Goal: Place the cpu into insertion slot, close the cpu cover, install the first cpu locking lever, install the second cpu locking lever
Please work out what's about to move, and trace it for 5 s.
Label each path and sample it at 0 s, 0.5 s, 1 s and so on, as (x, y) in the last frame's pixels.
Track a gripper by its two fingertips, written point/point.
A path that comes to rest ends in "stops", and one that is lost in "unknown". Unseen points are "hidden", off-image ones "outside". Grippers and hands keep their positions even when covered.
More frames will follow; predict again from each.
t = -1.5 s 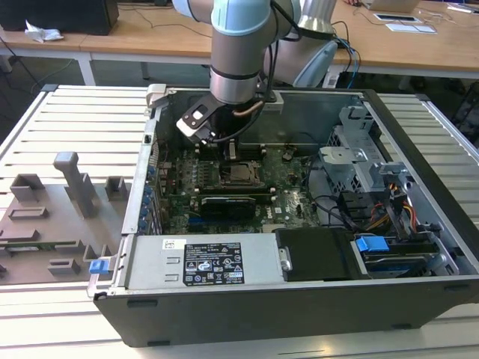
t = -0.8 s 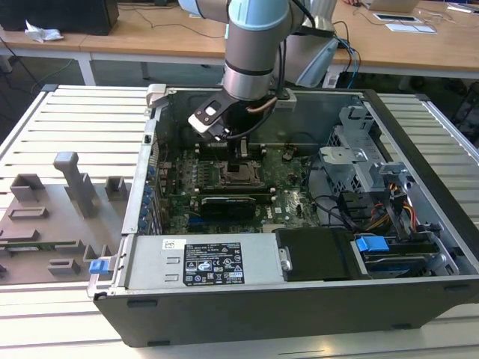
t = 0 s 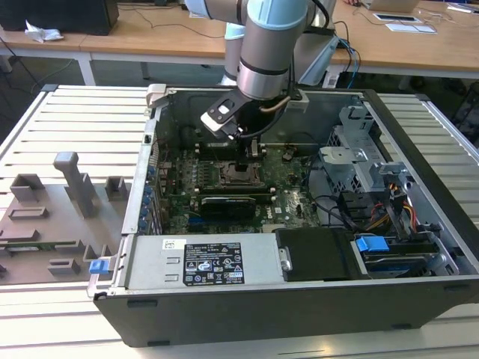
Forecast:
gripper: (240, 171)/(240, 171) (241, 165)/(241, 165) (242, 159)/(242, 159) (243, 154)/(243, 154) (244, 146)/(244, 146) stops

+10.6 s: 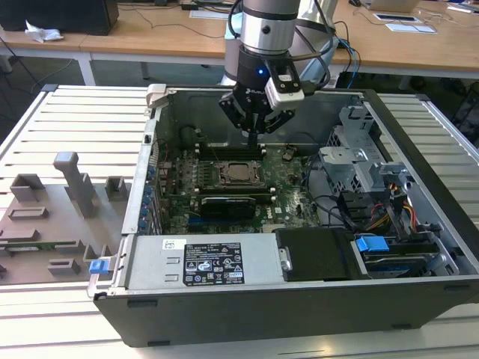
gripper: (252, 149)/(252, 149) (252, 149)/(252, 149) (252, 149)/(252, 149) (253, 149)/(253, 149) (253, 150)/(253, 149) (253, 148)/(253, 148) (253, 144)/(252, 144) (252, 144)/(252, 144) (246, 144)/(246, 144) (242, 144)/(242, 144) (236, 144)/(236, 144)

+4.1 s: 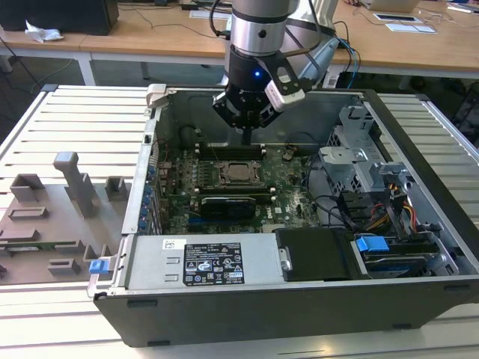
gripper: (246, 144)/(245, 144) (241, 144)/(241, 144) (234, 144)/(234, 144) (229, 144)/(229, 144) (223, 144)/(222, 144) (217, 144)/(217, 144) (215, 144)/(214, 144) (213, 143)/(213, 143) (209, 142)/(209, 142) (205, 140)/(204, 140) (202, 138)/(202, 138)

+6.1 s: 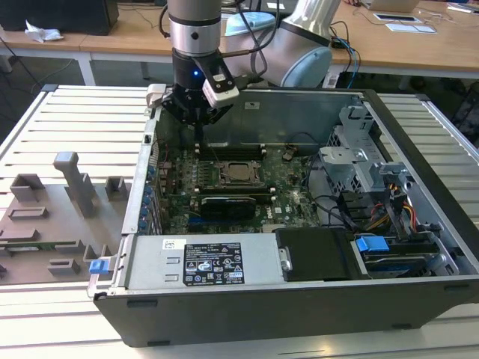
thin metal cpu locking lever: (213, 150) (214, 150) (215, 150) (216, 150) (219, 151) (224, 152) (230, 154) (235, 155) stops
gripper: (199, 140)/(199, 140) (199, 143)/(199, 143) (199, 144)/(199, 144) (205, 144)/(205, 144) (211, 144)/(211, 144) (219, 144)/(219, 144) (225, 143)/(225, 143) (227, 144)/(227, 144) (228, 145)/(227, 145) stops

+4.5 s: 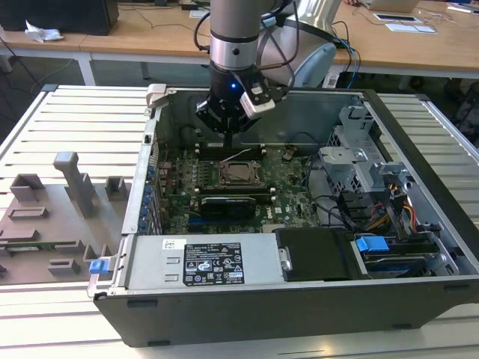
gripper: (228, 147)/(227, 147) (228, 148)/(227, 148) (227, 149)/(227, 149) (229, 152)/(228, 152) (232, 153)/(232, 153) (236, 154)/(236, 154) (242, 156)/(241, 156) (245, 158)/(245, 158) stops

